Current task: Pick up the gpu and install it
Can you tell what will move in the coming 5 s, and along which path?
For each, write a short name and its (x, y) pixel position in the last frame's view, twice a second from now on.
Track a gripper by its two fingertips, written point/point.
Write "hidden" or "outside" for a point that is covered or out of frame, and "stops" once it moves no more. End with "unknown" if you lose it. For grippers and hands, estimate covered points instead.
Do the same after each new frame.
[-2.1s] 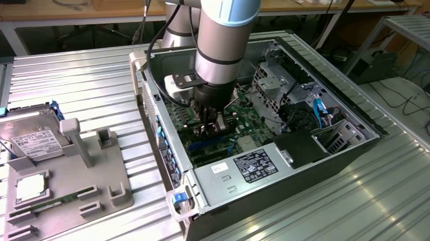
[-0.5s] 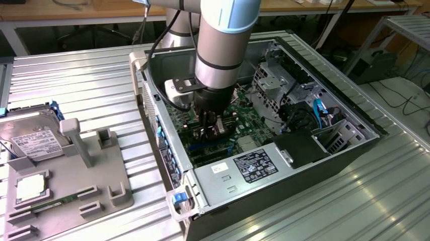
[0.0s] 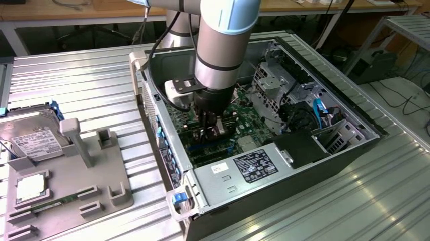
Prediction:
gripper: (202, 131)/(205, 138) (202, 132)/(205, 139) (202, 132)/(205, 139) (202, 132)/(205, 138) (202, 131)/(206, 138) (202, 129)/(206, 139) (202, 129)/(206, 138) (202, 127)/(207, 139) (202, 126)/(207, 138) (202, 123)/(208, 135) (203, 119)/(209, 131)

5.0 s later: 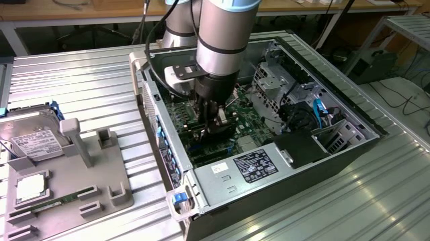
gripper: (203, 119)/(209, 131) (203, 118)/(209, 130) (205, 121)/(208, 127) (206, 124)/(206, 124) (206, 124)/(206, 124) (206, 124)/(206, 124) (198, 126)/(198, 127) (195, 127)/(195, 128) (191, 129)/(191, 130) (187, 131)/(187, 131) (186, 130)/(186, 130)

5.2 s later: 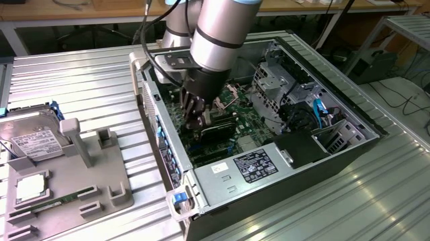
gripper: (186, 129)/(186, 129) (184, 129)/(184, 129) (179, 128)/(179, 129) (176, 129)/(176, 129) (175, 130)/(175, 131) (180, 131)/(180, 131) (180, 130)/(180, 130) (180, 130)/(180, 131) (182, 129)/(182, 129) stops

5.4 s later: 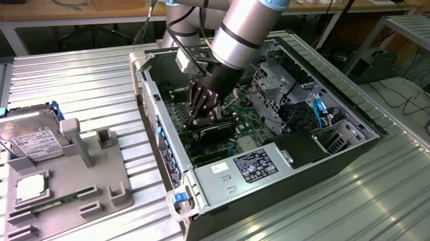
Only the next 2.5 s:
gripper: (189, 126)/(189, 127) (194, 126)/(195, 126) (200, 126)/(200, 126) (204, 124)/(205, 124) (209, 122)/(209, 123) (211, 121)/(211, 121)

